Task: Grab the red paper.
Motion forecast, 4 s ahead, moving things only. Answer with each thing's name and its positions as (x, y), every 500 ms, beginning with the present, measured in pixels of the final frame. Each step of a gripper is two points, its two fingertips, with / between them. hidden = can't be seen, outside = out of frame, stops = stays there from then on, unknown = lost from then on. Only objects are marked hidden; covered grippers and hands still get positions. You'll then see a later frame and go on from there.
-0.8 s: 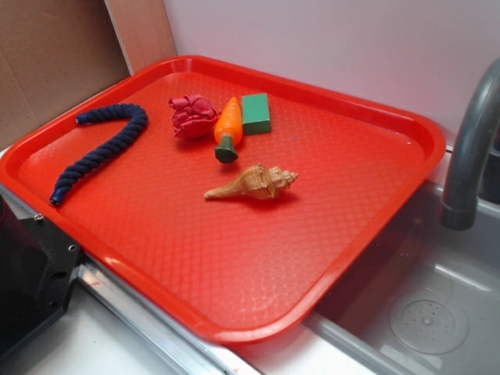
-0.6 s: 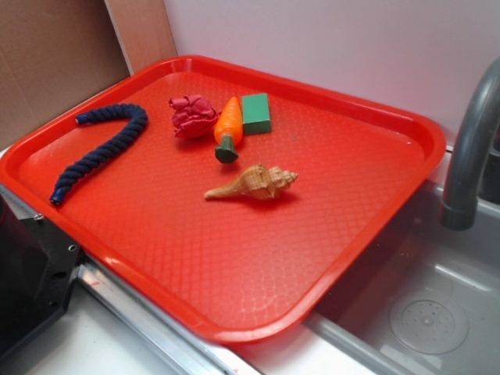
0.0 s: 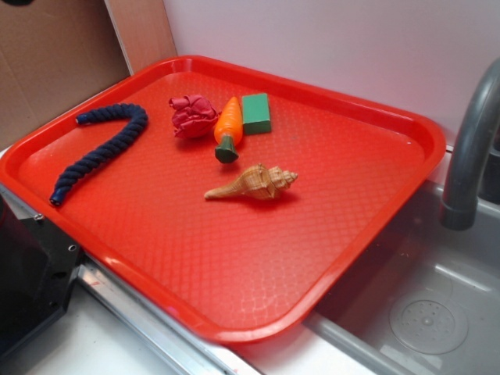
crumpled red paper: (194, 116) (194, 116) (194, 116) (194, 116) (194, 116) (195, 116) (204, 116) (198, 114) (172, 80)
orange toy carrot: (228, 130) (228, 130) (228, 130) (228, 130) (228, 130) (229, 130) (237, 130) (243, 129) (244, 129)
robot's right gripper: outside outside/(105, 17) (149, 28)/(159, 56) (183, 65)/(190, 95) (183, 101)/(188, 133) (192, 117)/(197, 150) (205, 122)/(208, 146) (200, 123)/(205, 140) (162, 96)/(181, 109)

